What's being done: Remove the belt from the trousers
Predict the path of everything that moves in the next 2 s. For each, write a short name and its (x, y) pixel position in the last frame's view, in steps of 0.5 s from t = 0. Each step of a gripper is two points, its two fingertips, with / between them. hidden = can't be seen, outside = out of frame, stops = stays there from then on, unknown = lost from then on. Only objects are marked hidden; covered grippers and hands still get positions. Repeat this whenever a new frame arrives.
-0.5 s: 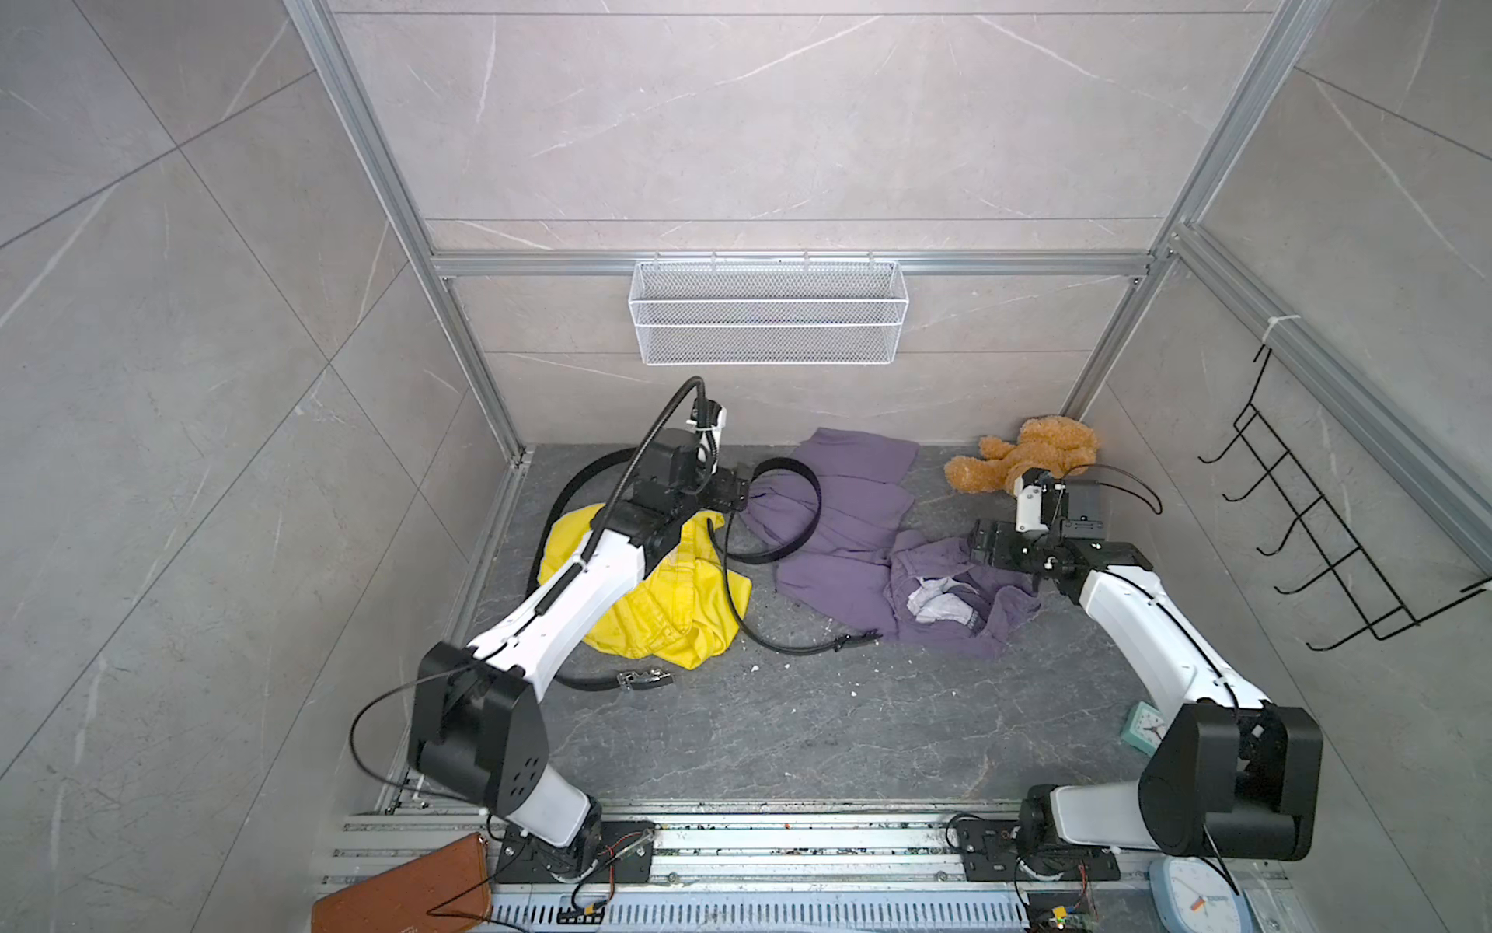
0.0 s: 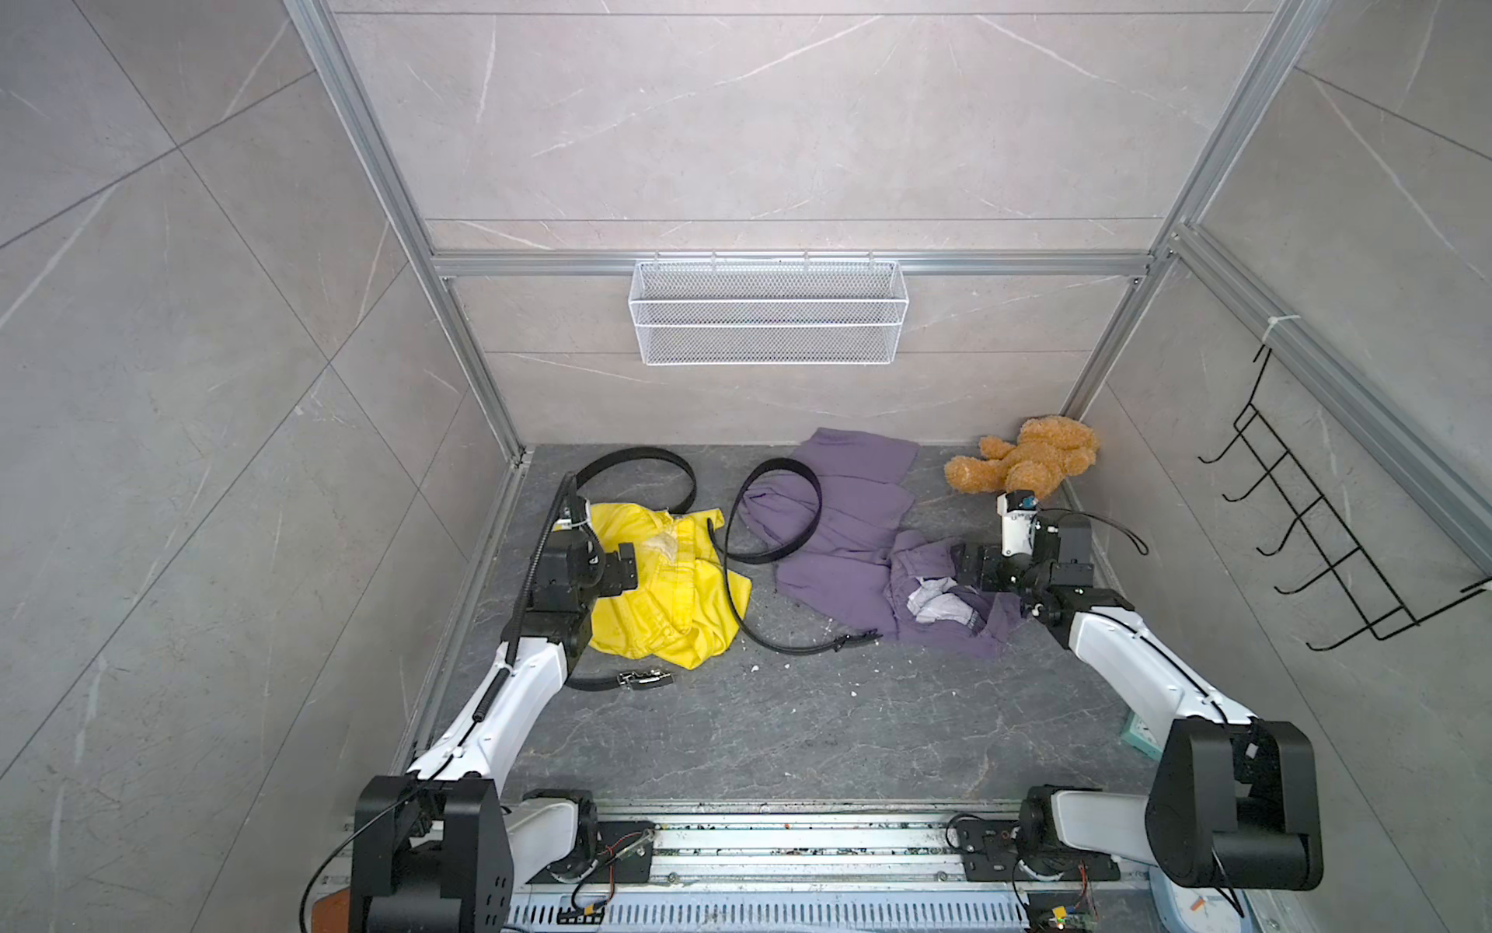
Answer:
robot's left gripper: (568, 554)/(628, 549) (554, 584)/(613, 577) stops
robot's right gripper: (952, 551)/(1007, 552) (935, 580)/(987, 576) (927, 575)/(981, 569) (934, 577)/(989, 573) (938, 575)/(994, 573)

